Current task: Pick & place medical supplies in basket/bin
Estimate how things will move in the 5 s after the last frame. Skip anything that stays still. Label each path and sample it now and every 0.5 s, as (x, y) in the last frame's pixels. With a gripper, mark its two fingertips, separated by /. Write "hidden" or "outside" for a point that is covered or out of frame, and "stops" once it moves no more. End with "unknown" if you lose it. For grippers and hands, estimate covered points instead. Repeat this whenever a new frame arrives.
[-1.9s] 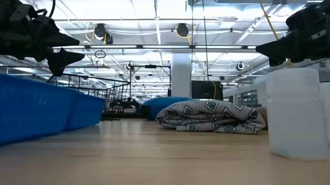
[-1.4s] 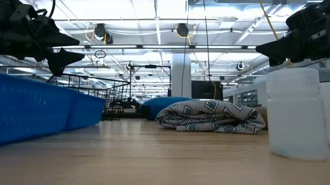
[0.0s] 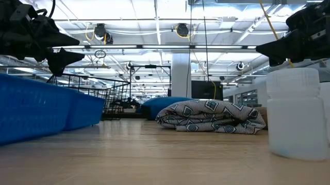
folded patterned cloth: (211, 117) (211, 117) (211, 117) (211, 117) (211, 117) (211, 117) (211, 117) (211, 117) (211, 117) (211, 117) (201, 117)
robot's right gripper: (258, 54)/(258, 54) (258, 54)/(258, 54) (258, 54)/(258, 54) (258, 54)/(258, 54) (258, 52)/(258, 52) (257, 26)/(257, 26) (255, 28)/(255, 28) (248, 31)/(245, 37) (231, 69)/(233, 87) (231, 103)/(242, 118) (208, 106)/(219, 122)

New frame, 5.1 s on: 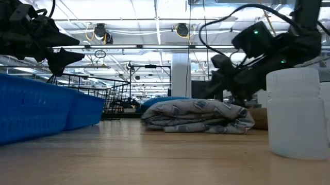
folded patterned cloth: (198, 117) (178, 116) (182, 116) (176, 84) (175, 55) (183, 42) (195, 23) (208, 4) (210, 0) (209, 0) (203, 4)
robot's left gripper: (86, 56)/(80, 44) (86, 56)/(80, 44) (86, 56)/(80, 44) (86, 57)/(80, 44) (86, 57)/(80, 44) (87, 46)/(82, 33) (88, 46)/(88, 32) (100, 41)/(98, 25) (142, 25)/(142, 2) outside outside
robot's right gripper: (200, 105)/(210, 121) (198, 128)/(206, 137) (198, 127)/(198, 128) (179, 61)/(179, 62) (193, 22)/(193, 23) (196, 19)/(196, 20) outside outside outside outside outside

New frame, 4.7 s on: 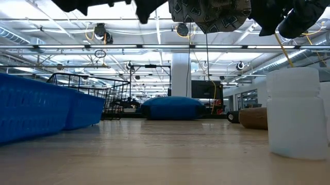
folded patterned cloth: (209, 0) (198, 7) (188, 14) (182, 17) (181, 14) (173, 9) (164, 4) (162, 7) (162, 13) (164, 15) (160, 13)
robot's left gripper: outside outside outside (173, 6)/outside outside outside outside outside outside outside outside
robot's right gripper: outside outside outside outside outside outside outside outside/(205, 3) (189, 5)/(187, 21) (193, 8)/(193, 20) (183, 9)/(184, 22)

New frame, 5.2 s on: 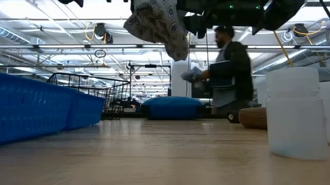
folded patterned cloth: (157, 13) (165, 6) (171, 3) (173, 3) (191, 1) (194, 0) (191, 1) (187, 2) (180, 3) (158, 11) (113, 31)
robot's left gripper: outside outside outside outside outside outside outside outside outside outside (94, 5)/(96, 4)
robot's right gripper: (173, 3)/(173, 18) outside outside outside outside outside outside outside outside outside outside/(198, 1)

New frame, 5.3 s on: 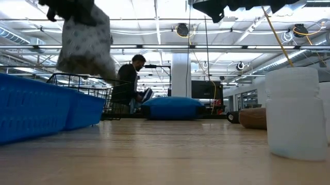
folded patterned cloth: (87, 44) (93, 66) (98, 85) (95, 94) (95, 99) (95, 105) (95, 107) stops
robot's left gripper: (95, 24)/(96, 24) (96, 49)/(98, 49) (97, 66)/(99, 66) (86, 78)/(95, 75) (80, 57)/(96, 56) (84, 69)/(95, 69) (80, 99)/(81, 99) (88, 98)/(89, 98) (97, 46)/(97, 46) (79, 41)/(80, 40) (81, 40)/(80, 39)
robot's right gripper: outside/(195, 6) outside/(195, 7) outside/(194, 7) outside/(194, 4) outside/(194, 5) outside/(194, 5) outside/(194, 5) outside/(193, 6) (215, 7)/(213, 20) (230, 45)/(235, 49) (249, 91)/(261, 89)

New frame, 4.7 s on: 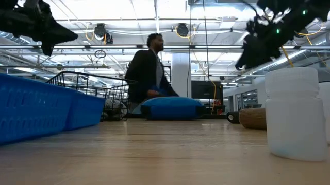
pink bandage roll: hidden hidden hidden (243, 107) (222, 73) (204, 55) (185, 39) (180, 35) (180, 35) (169, 25) (157, 11)
black bandage roll: (236, 117) hidden hidden (222, 114) (228, 116) (231, 116) stops
robot's left gripper: (79, 38)/(79, 37) (82, 44)/(82, 43) (87, 51)/(87, 51) (89, 57)/(89, 57) (103, 55)/(104, 49) (134, 41)/(132, 26) (170, 35)/(170, 22) (174, 35)/(175, 22) (174, 29)/(175, 24) (168, 6)/(168, 3) outside
robot's right gripper: (238, 66)/(248, 67) (255, 101)/(269, 99) (260, 118)/(272, 117) (245, 106)/(248, 107) (215, 66)/(216, 69) (204, 58)/(204, 61) (180, 42)/(180, 45) (178, 39)/(177, 42) (178, 39)/(177, 42) (181, 42)/(180, 48) (181, 31)/(179, 40)

